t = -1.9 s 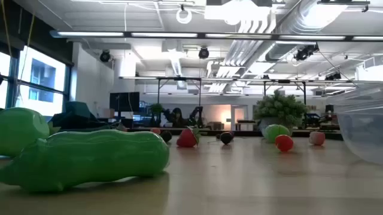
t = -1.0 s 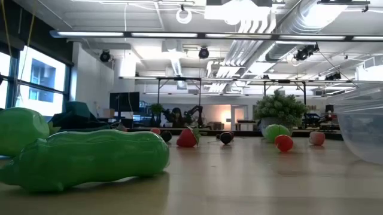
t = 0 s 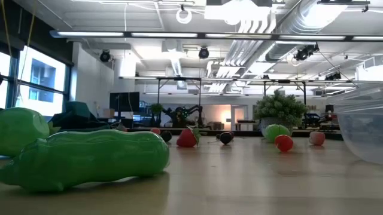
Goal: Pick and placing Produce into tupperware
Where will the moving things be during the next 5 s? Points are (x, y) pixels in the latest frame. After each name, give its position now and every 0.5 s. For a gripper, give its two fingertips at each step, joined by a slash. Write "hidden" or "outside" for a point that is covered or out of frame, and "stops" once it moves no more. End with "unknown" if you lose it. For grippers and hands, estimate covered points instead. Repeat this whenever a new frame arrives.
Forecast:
clear plastic tupperware: (364, 122) (364, 122) (364, 122) (364, 122) (364, 122) (364, 122) (362, 122) (355, 122) (348, 122) (309, 124) (271, 124)
bright red toy cherry: (284, 143) (284, 143) (284, 143) (284, 143) (284, 143) (284, 143) (284, 143) (284, 143) (284, 143) (262, 139) (251, 137)
robot's right gripper: outside outside outside outside outside outside outside outside (306, 123)/(306, 123) (243, 116)/(243, 116) (218, 107)/(218, 107)

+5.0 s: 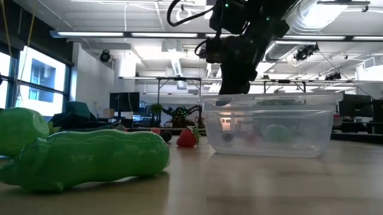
clear plastic tupperware: (271, 124) (271, 124) (271, 124) (266, 124) (247, 124) (228, 123) (216, 123) stops
bright red toy cherry: (251, 137) (244, 137) (238, 137) (235, 136) stops
robot's right gripper: (218, 107)/(218, 107) (215, 105)/(215, 105) (240, 112)/(240, 112) (211, 127)/(211, 127) (178, 117)/(178, 117) (175, 78)/(175, 78) (209, 49)/(209, 49) (269, 45)/(269, 45) (302, 75)/(302, 75) (279, 83)/(284, 85) (267, 88)/(278, 94)

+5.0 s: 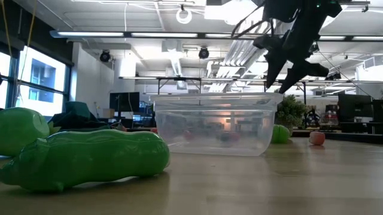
round green toy vegetable: (276, 134) (276, 134) (275, 134) (272, 134) (269, 134) (268, 134) (267, 133) (266, 133) (264, 133) (261, 133) (259, 133)
robot's right gripper: (267, 88)/(278, 94) (264, 95)/(276, 100) (266, 96)/(282, 102) (267, 120)/(286, 124) (264, 139)/(284, 142) (263, 139)/(284, 142) (258, 137)/(277, 141) (257, 136)/(276, 140) (261, 137)/(281, 140) (252, 134)/(272, 139) (251, 133)/(270, 138)

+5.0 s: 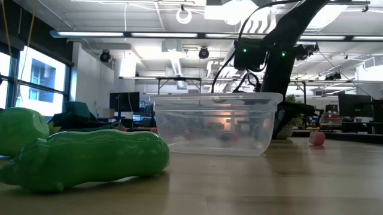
round green toy vegetable: (259, 133) (257, 132) (255, 132) (253, 132) (251, 132) (250, 131) (250, 131) (250, 131) (244, 127) (230, 97) (217, 69)
robot's right gripper: (251, 133)/(270, 138) (250, 131)/(269, 137) (245, 128)/(262, 135) (246, 126)/(261, 133) (238, 132)/(253, 140) (238, 133)/(253, 141) (238, 133)/(253, 141) (239, 134)/(252, 140) (237, 133)/(250, 139) (219, 95)/(230, 104) (208, 60)/(215, 72)

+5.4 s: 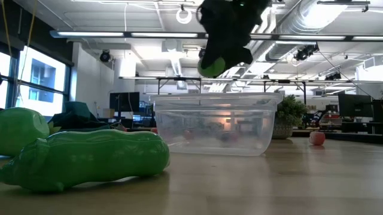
round green toy vegetable: (211, 66) (212, 88) (212, 110) (212, 132) stops
robot's right gripper: (204, 70)/(211, 78) (204, 105)/(213, 110) (207, 118)/(219, 123) (203, 118)/(219, 124) (203, 75)/(221, 83) (265, 57)/(287, 61) (297, 107)/(324, 112) (301, 126)/(328, 130) (300, 138)/(328, 141) (301, 140)/(326, 142) (305, 141)/(322, 143)

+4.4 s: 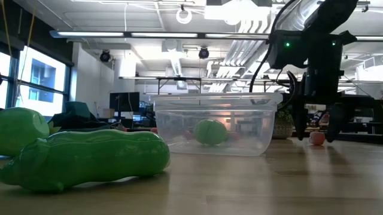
small pink toy apple: (317, 138) (316, 138) (311, 136) (301, 130) (290, 125) (272, 107) (243, 71) (237, 87) (237, 102) (238, 113) (245, 130)
robot's right gripper: (300, 140)/(327, 142) (304, 141)/(322, 142) (305, 146)/(321, 147) (303, 146)/(317, 147) (293, 142)/(306, 144) (251, 98)/(260, 105) (228, 62)/(233, 70) (227, 94)/(233, 99) (232, 116)/(239, 119) (230, 121)/(237, 124) (226, 121)/(235, 124)

